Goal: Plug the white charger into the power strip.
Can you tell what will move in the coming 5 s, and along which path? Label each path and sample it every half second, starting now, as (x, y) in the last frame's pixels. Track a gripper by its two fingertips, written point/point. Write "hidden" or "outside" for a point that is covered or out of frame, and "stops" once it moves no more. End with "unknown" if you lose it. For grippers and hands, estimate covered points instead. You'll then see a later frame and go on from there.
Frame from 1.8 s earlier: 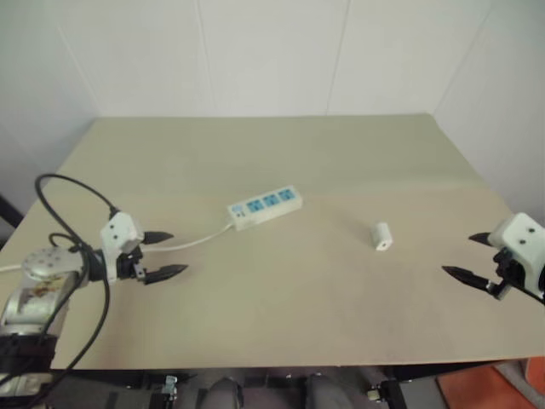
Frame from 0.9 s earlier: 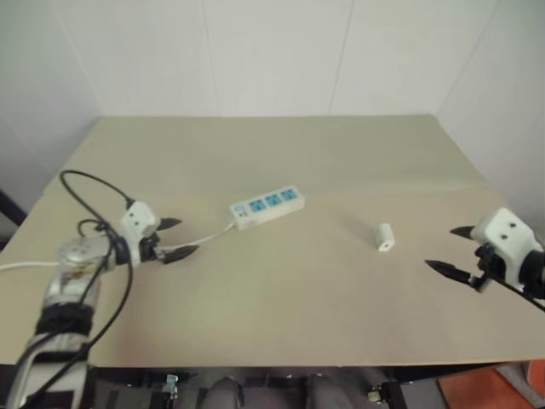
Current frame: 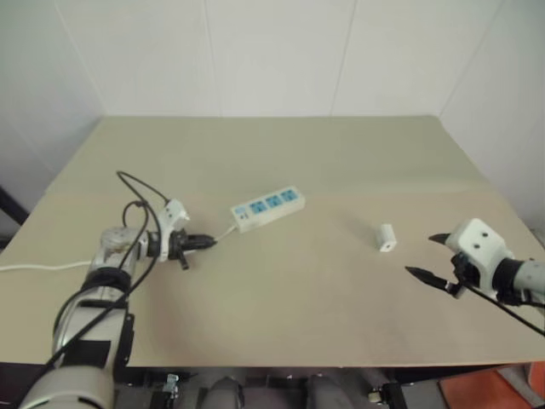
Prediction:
white power strip with blue sockets: (267, 209) (263, 232) (260, 245) (261, 245) (262, 245) (265, 245) (265, 242) (273, 259) (275, 262) stops
left gripper: (214, 239)/(216, 243) (206, 265)/(212, 275) (202, 265)/(212, 288) (213, 244)/(227, 274) (228, 240)/(243, 268) (237, 241)/(252, 269) (234, 240)/(250, 263) (240, 251)/(252, 279) (241, 253)/(252, 281) stops
right gripper: (427, 238)/(404, 268) (419, 237)/(398, 266) (413, 238)/(392, 267) (415, 242)/(394, 271) (420, 243)/(398, 272) (423, 242)/(399, 270) (423, 242)/(400, 271) (420, 221)/(397, 249) (396, 229)/(388, 245) (373, 237)/(379, 242) (369, 229)/(373, 239)

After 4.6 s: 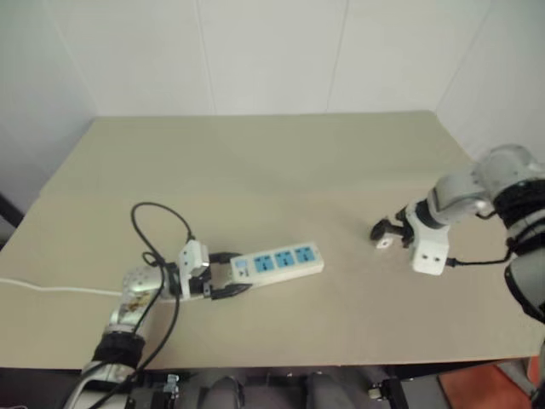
white power strip with blue sockets: (277, 265) (275, 265) (273, 265) (272, 265) (274, 272) (283, 278) (286, 279) (287, 277) (287, 276) (288, 272) (288, 270)
white charger: (382, 235) (378, 233) (373, 231) (366, 226) (343, 187) (318, 200) (298, 216) (282, 235) (279, 246) stops
left gripper: (243, 254)/(253, 284) (241, 255)/(251, 285) (239, 256)/(249, 286) (238, 257)/(248, 286) (240, 261)/(250, 291) (250, 260)/(254, 292) (253, 260)/(256, 292) (254, 259)/(257, 292) (254, 258)/(257, 291) (255, 254)/(258, 286) (255, 253)/(259, 285)
right gripper: (370, 234)/(377, 239) (369, 228)/(371, 239) (367, 222)/(366, 239) (364, 210)/(358, 235) (334, 178)/(332, 195) (312, 184)/(310, 200) (292, 200)/(291, 215) (276, 219)/(275, 234) (271, 232)/(270, 247) stops

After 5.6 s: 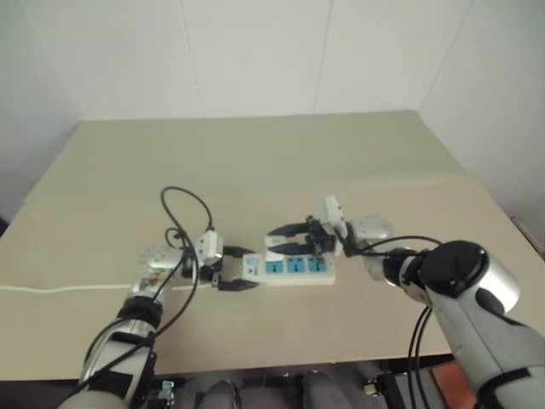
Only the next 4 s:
left gripper: (256, 252)/(260, 284) (256, 252)/(260, 284) (256, 252)/(260, 284) (255, 252)/(260, 284) (255, 253)/(259, 285) (253, 251)/(257, 284) (247, 243)/(247, 279) (218, 248)/(216, 286) (186, 251)/(186, 289)
right gripper: (267, 234)/(267, 249) (267, 233)/(267, 248) (268, 234)/(268, 249) (267, 239)/(266, 254) (266, 241)/(264, 259) (271, 242)/(267, 273) (277, 238)/(275, 272) (319, 232)/(318, 268) (369, 231)/(371, 269)

